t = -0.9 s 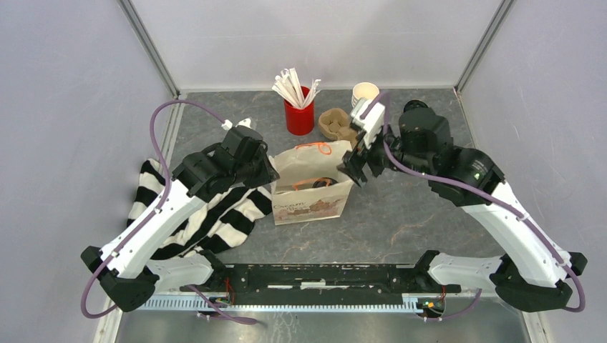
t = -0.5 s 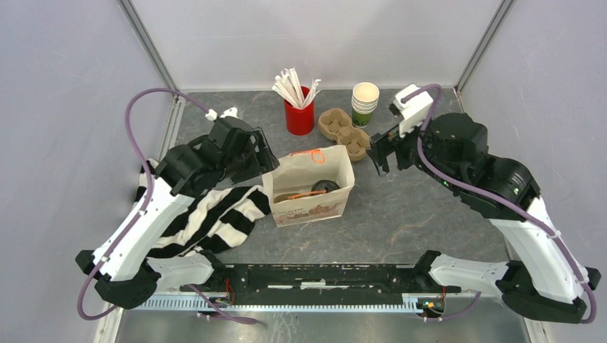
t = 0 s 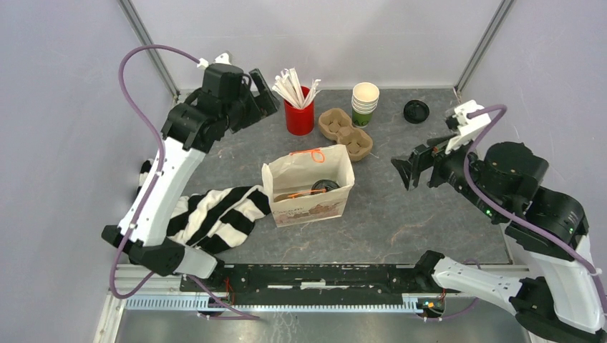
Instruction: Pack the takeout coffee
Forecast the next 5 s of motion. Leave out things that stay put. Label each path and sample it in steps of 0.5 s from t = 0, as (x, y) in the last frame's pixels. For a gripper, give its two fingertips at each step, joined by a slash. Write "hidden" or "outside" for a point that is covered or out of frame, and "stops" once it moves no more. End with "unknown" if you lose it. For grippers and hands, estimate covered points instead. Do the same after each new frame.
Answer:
robot's left gripper: (252, 117)/(278, 103) (263, 97)/(279, 87) (274, 100)/(281, 95) (280, 89)/(282, 87) (279, 90)/(283, 87) (279, 90)/(282, 87) (279, 89)/(282, 87) (280, 86)/(282, 84) (279, 85)/(283, 82) (280, 82)/(282, 81) (282, 80)/(282, 80)
robot's right gripper: (391, 156)/(424, 139) (369, 157)/(400, 143) (379, 147)/(409, 138) (379, 143)/(407, 135) (375, 143)/(403, 134) (372, 141)/(399, 132) stops

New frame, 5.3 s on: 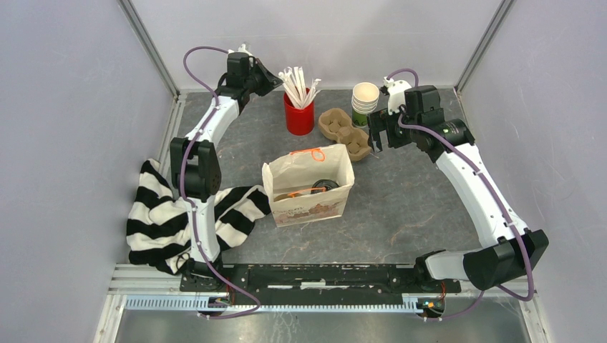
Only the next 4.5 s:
white wrapped straw: (292, 97) (290, 90) (282, 74) (272, 88) (263, 131) (258, 158) hidden hidden hidden hidden
robot's left gripper: (282, 82)/(282, 82) (276, 67)/(276, 67) (264, 44)/(264, 44) (214, 63)/(214, 63) (226, 120)/(226, 120) (242, 136)/(242, 136) (278, 152)/(278, 152) (289, 163)/(299, 168) (276, 121)/(302, 130) (233, 90)/(257, 99)
robot's right gripper: (370, 142)/(396, 132) (369, 142)/(395, 132) (369, 144)/(395, 134) (368, 157)/(394, 144) (375, 169)/(401, 155) (376, 176)/(401, 164) (374, 180)/(400, 169) (376, 180)/(402, 170) (402, 156)/(435, 145) (430, 143)/(468, 132)

